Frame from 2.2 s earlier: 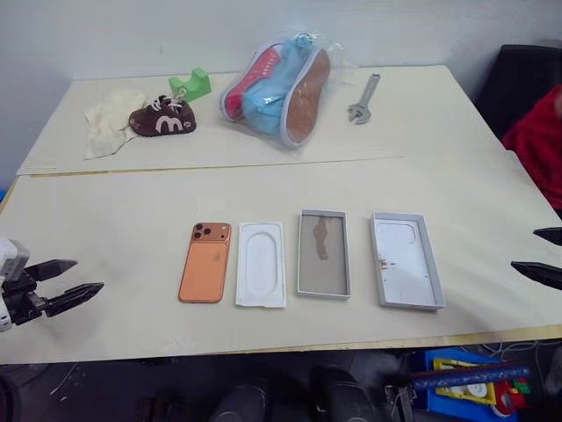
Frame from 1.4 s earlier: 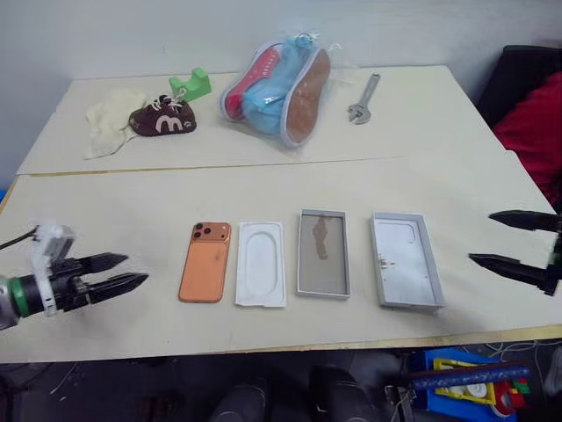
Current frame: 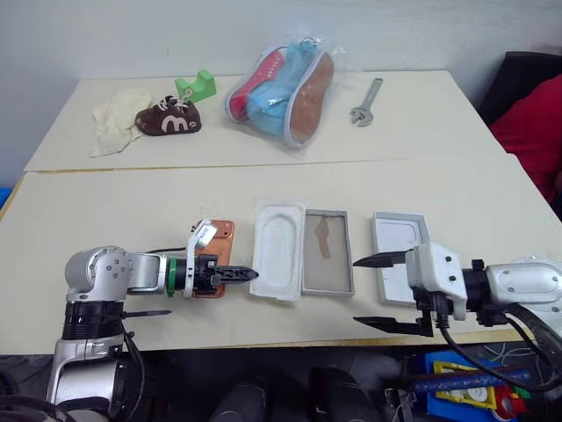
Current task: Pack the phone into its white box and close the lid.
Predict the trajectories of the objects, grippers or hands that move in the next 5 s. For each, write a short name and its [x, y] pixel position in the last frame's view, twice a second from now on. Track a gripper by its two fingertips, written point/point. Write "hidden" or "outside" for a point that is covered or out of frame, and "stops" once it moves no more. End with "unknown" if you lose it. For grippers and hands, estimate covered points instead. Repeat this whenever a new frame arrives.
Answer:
white insert tray: [278, 251] [270, 248] [279, 244] [312, 245] [334, 258] [334, 262] [330, 262] [325, 261] [323, 262] [324, 263] [325, 265]
white box base with grey interior: [327, 252] [328, 253] [327, 257] [330, 263] [333, 263] [333, 263] [331, 262] [325, 261] [323, 262] [324, 263] [325, 265]
left gripper: [259, 274]/[257, 276] [252, 271]/[250, 273] [260, 268]/[259, 270] [293, 267]/[291, 269] [316, 274]/[313, 276] [301, 266]/[303, 281] [277, 258]/[284, 290] [237, 266]/[236, 285] [186, 274]/[180, 274] [208, 274]/[202, 275] [230, 274]/[224, 276]
right gripper: [352, 265]/[352, 318] [331, 281]/[330, 307] [323, 290]/[321, 307] [355, 280]/[351, 315] [390, 272]/[380, 305] [359, 267]/[352, 287] [325, 250]/[324, 256] [293, 238]/[293, 241] [254, 261]/[254, 264] [248, 266]/[248, 269] [242, 271]/[242, 273]

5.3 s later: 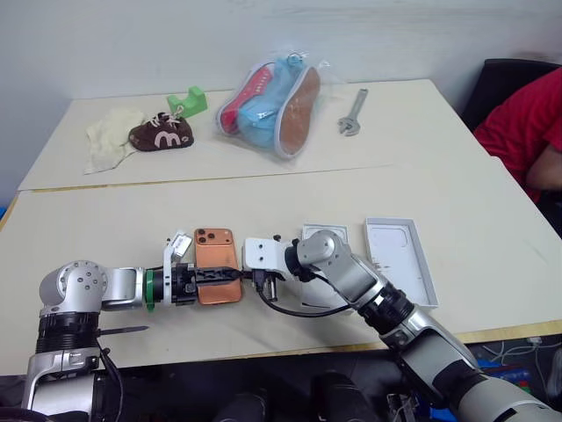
orange phone: [217, 266] [226, 251] [320, 250] [336, 259] [332, 257] [337, 258] [336, 259] [330, 259] [323, 258] stops
white box lid with phone picture: [407, 260] [407, 260] [407, 260] [407, 260] [407, 260] [407, 260] [403, 256] [394, 247] [385, 237] [317, 229] [275, 241]
left gripper: [243, 273]/[237, 277] [243, 273]/[238, 276] [335, 274]/[330, 276] [364, 278]/[357, 280] [364, 279]/[354, 280] [352, 297]/[335, 279] [324, 295]/[310, 265] [294, 277]/[288, 245] [263, 260]/[265, 224] [250, 258]/[250, 235] [244, 248]/[244, 241]
right gripper: [239, 273]/[239, 276] [274, 241]/[273, 249] [394, 251]/[378, 295] [400, 245]/[378, 286] [394, 242]/[371, 281] [394, 242]/[369, 279] [394, 245]/[370, 274] [387, 246]/[368, 264] [379, 248]/[366, 253] [314, 239]/[308, 243] [270, 244]/[275, 249]

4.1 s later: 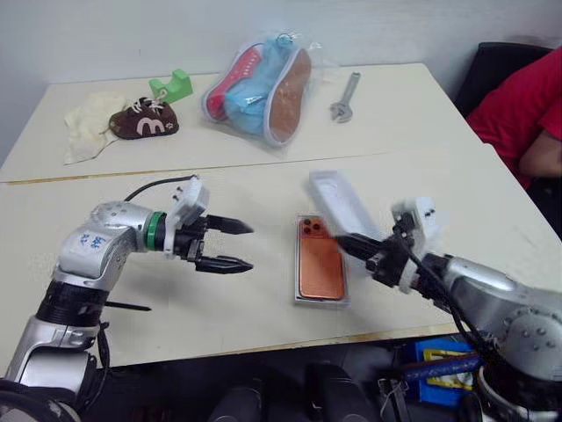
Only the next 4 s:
orange phone: [323, 258] [323, 258] [323, 258] [330, 259] [338, 260] [342, 261] hidden hidden hidden
white box base with grey interior: [323, 260] [323, 260] [323, 260] [330, 261] [338, 263] [343, 263] [347, 263] [346, 265] [342, 265]
white box lid with phone picture: [350, 220] [309, 232] [267, 244] [291, 251] [316, 256] [337, 259] [347, 259] [347, 261] [342, 262]
left gripper: [254, 266]/[255, 230] [249, 256]/[249, 236] [243, 246]/[242, 243] [260, 241]/[258, 237] [269, 239]/[268, 236] [297, 240]/[296, 236] [330, 242]/[328, 239] [321, 231]/[319, 223] [292, 205]/[289, 191]
right gripper: [349, 235]/[335, 238] [305, 240]/[302, 244] [262, 245]/[269, 251] [289, 273]/[294, 278] [319, 307]/[322, 311] [332, 317]/[333, 320] [337, 292]/[338, 295] [359, 264]/[355, 271] [382, 261]/[373, 274]

